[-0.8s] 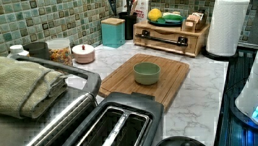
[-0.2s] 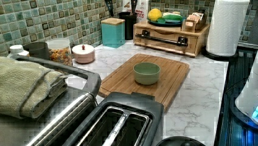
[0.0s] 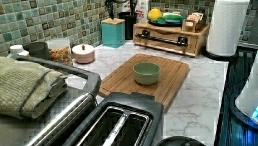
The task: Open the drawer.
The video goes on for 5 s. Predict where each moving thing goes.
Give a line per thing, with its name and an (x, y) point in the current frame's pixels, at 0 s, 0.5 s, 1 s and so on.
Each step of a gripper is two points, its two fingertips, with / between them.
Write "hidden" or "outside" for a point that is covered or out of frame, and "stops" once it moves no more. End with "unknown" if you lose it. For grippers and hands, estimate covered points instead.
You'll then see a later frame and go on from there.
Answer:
black two-finger gripper: (112, 19)/(132, 16) (123, 25)/(138, 20) (135, 27)/(146, 21) (144, 23)/(154, 18) (144, 28)/(154, 21) (146, 34)/(155, 26) (151, 38)/(159, 28) (156, 42)/(164, 32) (152, 44)/(160, 36) (149, 47)/(158, 39) (149, 49)/(158, 41)

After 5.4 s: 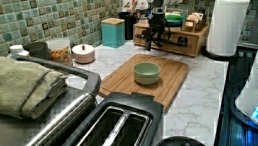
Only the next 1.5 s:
wooden drawer with black handle: (166, 39) (164, 42) (158, 46) (155, 49)
black two-finger gripper: (148, 51)/(158, 42) (141, 54)/(152, 45) (132, 60)/(145, 51) (128, 65)/(141, 54)

